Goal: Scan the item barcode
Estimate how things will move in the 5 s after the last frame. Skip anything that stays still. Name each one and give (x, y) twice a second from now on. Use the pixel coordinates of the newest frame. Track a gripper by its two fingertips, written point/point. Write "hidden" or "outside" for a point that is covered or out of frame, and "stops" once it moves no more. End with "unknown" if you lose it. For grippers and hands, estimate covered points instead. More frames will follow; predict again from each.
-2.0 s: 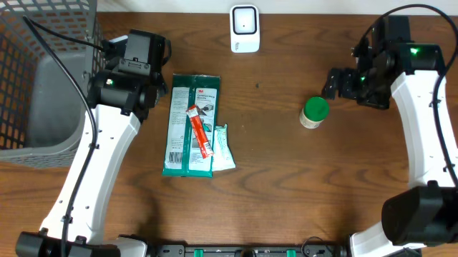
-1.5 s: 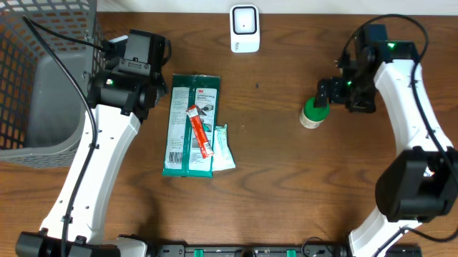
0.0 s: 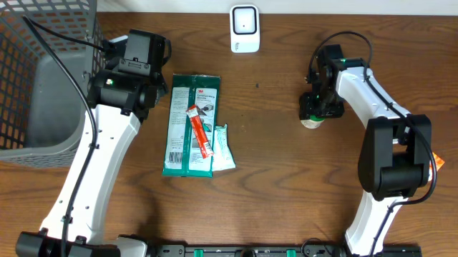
white jar with green lid: (314, 113) (310, 75) (306, 37) (286, 14) (263, 14) (253, 13) (243, 13) (254, 10) (323, 53) (375, 97) (411, 129)
robot's right gripper: (302, 117)/(322, 116) (298, 107)/(318, 106) (291, 50)/(316, 48) (261, 13)/(284, 13) (256, 10)/(276, 12) outside (232, 10)/(250, 12) (237, 14)/(257, 15) (318, 51)/(341, 56) (373, 104)/(392, 114) (395, 115)/(421, 138)

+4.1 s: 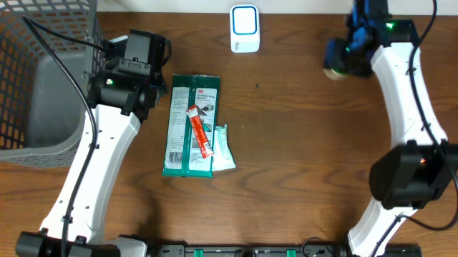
white jar with green lid: (339, 64) (384, 105) (412, 129) stops
red stick sachet: (200, 132) (200, 132) (200, 132) (200, 132) (200, 132) (200, 132) (200, 132) (202, 131) (212, 127) (261, 127) (293, 130)
robot's right gripper: (329, 65)/(351, 71) (384, 112)/(402, 124) (393, 117)/(420, 140) (394, 111)/(425, 133) (288, 88)/(298, 89) (191, 115)/(200, 110) (188, 121)/(198, 115) (190, 120)/(199, 115) (203, 116)/(203, 116) (279, 96)/(279, 96) (289, 116)/(309, 131)

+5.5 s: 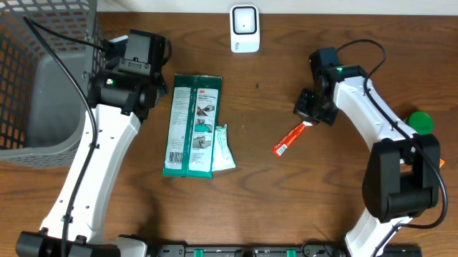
robot's right gripper: (304, 118)/(304, 118) (300, 128)/(300, 128) (297, 119)/(297, 119) (282, 160)/(282, 160) (277, 150)/(277, 150) (270, 137)/(270, 137) (272, 119)/(279, 122) (307, 133)/(318, 130) (306, 149)/(312, 146) (303, 152)/(309, 149) (303, 137)/(311, 133)

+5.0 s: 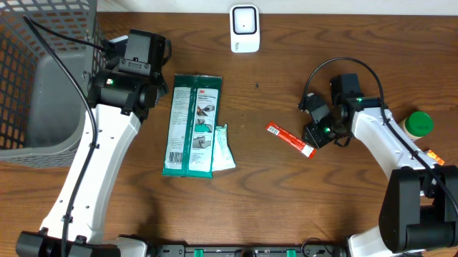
red stick sachet: (291, 139) (290, 139) (290, 139) (290, 138) (303, 119) (316, 76) hidden (280, 65) (280, 84) (280, 93) (280, 91)
robot's right gripper: (303, 137)/(311, 133) (297, 151)/(304, 147) (297, 149)/(301, 146) (298, 149)/(298, 149) (304, 126)/(304, 126) (320, 88)/(320, 88) (292, 35)/(292, 35) (277, 48)/(277, 48) (286, 100)/(302, 98) (275, 105)/(285, 105) (281, 101)/(281, 101)

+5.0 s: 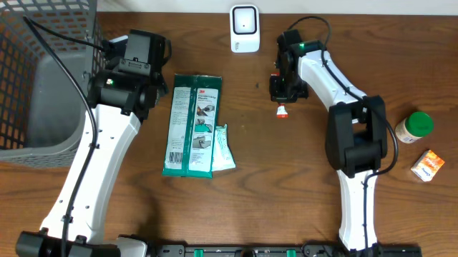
red stick sachet: (280, 91) (289, 54) (299, 14) hidden (260, 21) (258, 28) (261, 22) (263, 23) hidden (362, 66) (379, 110)
robot's right gripper: (281, 101)/(281, 101) (294, 58)/(294, 58) (294, 10)/(294, 10) (272, 12)/(272, 12) (272, 23)/(272, 23) (265, 33)/(265, 33) (269, 27)/(269, 27) (270, 32)/(270, 32) (311, 30)/(311, 30) (373, 83)/(373, 83) (366, 106)/(398, 116)

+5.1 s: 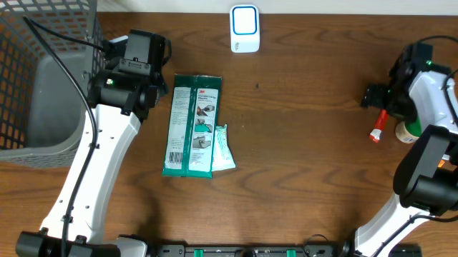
green 3M gloves package: (192, 126) (192, 126) (192, 126) (192, 126) (192, 126) (190, 127) (206, 122) (248, 121) (267, 140) (265, 146) (258, 150)
robot's right gripper: (364, 105)/(397, 116) (302, 80)/(327, 89) (238, 105)/(263, 104) (202, 113)/(229, 108) (197, 117)/(223, 115) (195, 119)/(213, 117) (198, 118)/(198, 118) (274, 113)/(274, 113) (268, 134)/(282, 134) (266, 143)/(284, 148) (259, 148)/(272, 152)

